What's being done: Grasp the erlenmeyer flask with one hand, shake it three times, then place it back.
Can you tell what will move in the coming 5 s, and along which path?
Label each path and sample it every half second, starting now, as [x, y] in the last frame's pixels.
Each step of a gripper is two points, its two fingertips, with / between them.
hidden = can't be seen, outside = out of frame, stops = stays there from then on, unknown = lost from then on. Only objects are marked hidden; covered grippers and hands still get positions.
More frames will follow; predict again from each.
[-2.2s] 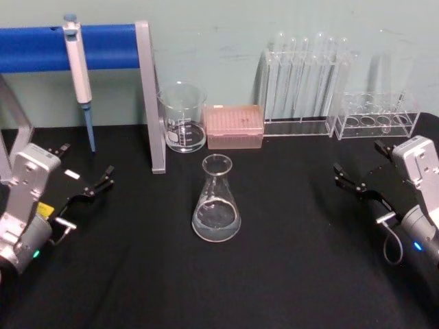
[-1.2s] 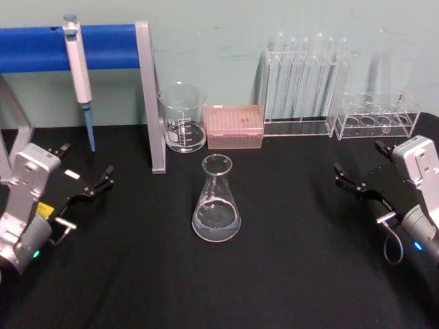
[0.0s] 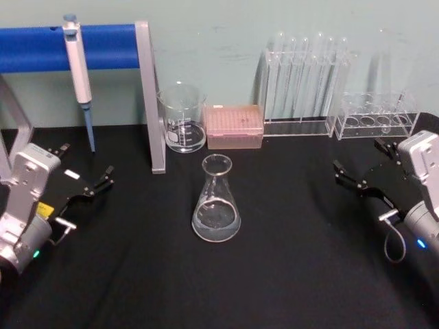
robot's right gripper: [341, 164]/[380, 143] [330, 152]/[368, 135] [297, 170]/[329, 151] [266, 192]/[295, 167] [234, 199]/[261, 170] [213, 196]/[239, 164] [203, 190]/[230, 159] [198, 187]/[225, 158] [199, 186]/[225, 158] [204, 180]/[219, 164] [207, 175]/[219, 161]

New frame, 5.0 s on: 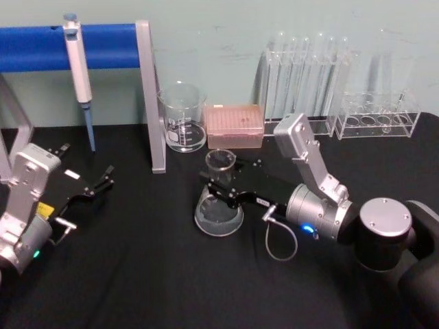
glass erlenmeyer flask: [219, 197] [228, 163] [238, 136] [246, 135] [247, 137] [245, 143] [230, 159] [200, 192] [185, 214] [198, 204] [235, 167]
robot's right gripper: [207, 175]/[219, 161] [215, 135]/[229, 121] [230, 108]/[245, 94] [237, 109]/[252, 95] [239, 110]/[254, 96] [239, 114]/[254, 101] [220, 130]/[234, 115] [181, 171]/[192, 152] [167, 195]/[177, 174] [174, 181]/[184, 161] [223, 130]/[238, 116]

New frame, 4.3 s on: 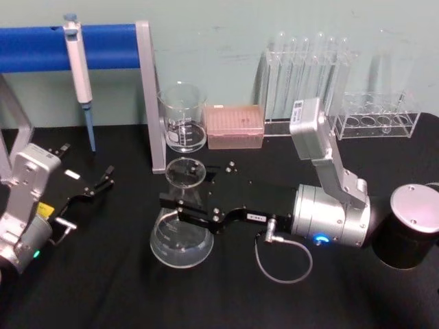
glass erlenmeyer flask: [182, 218] [220, 182] [258, 146] [280, 133] [293, 128] [282, 134] [255, 153] [224, 182] [202, 211] [197, 225] [204, 207]
robot's right gripper: [167, 195]/[176, 173] [201, 147]/[214, 131] [251, 114]/[267, 102] [276, 105]/[293, 94] [287, 101]/[304, 91] [279, 105]/[296, 95] [241, 125]/[256, 112] [205, 157]/[217, 140] [186, 190]/[195, 169] [182, 208]/[188, 185] [186, 191]/[195, 169]

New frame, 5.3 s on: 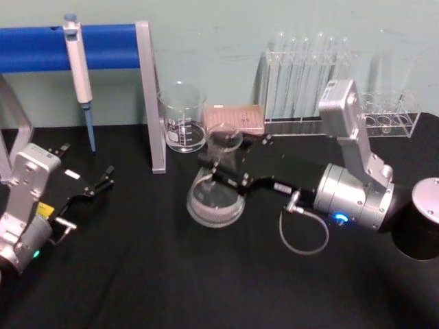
glass erlenmeyer flask: [218, 180] [256, 144] [294, 130] [300, 130] [298, 134] [266, 150] [241, 165] [238, 168] [235, 162] [229, 166] [228, 176]
robot's right gripper: [206, 156]/[217, 138] [247, 117]/[263, 105] [289, 101]/[307, 92] [304, 99]/[323, 92] [291, 104]/[310, 96] [247, 127]/[262, 114] [228, 143]/[241, 127] [226, 144]/[239, 128] [224, 138]/[237, 122] [217, 142]/[230, 127] [217, 154]/[229, 139]

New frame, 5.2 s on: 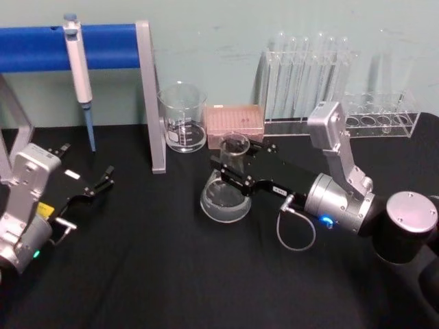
glass erlenmeyer flask: [228, 182] [228, 190] [228, 194] stops
robot's right gripper: [217, 159]/[229, 145] [217, 168]/[228, 155] [216, 173]/[228, 159] [217, 174]/[229, 160] [214, 176]/[231, 157] [210, 182]/[236, 153] [213, 184]/[239, 155] [233, 189]/[260, 159] [256, 189]/[283, 159] [269, 158]/[301, 132] [294, 134]/[332, 117]

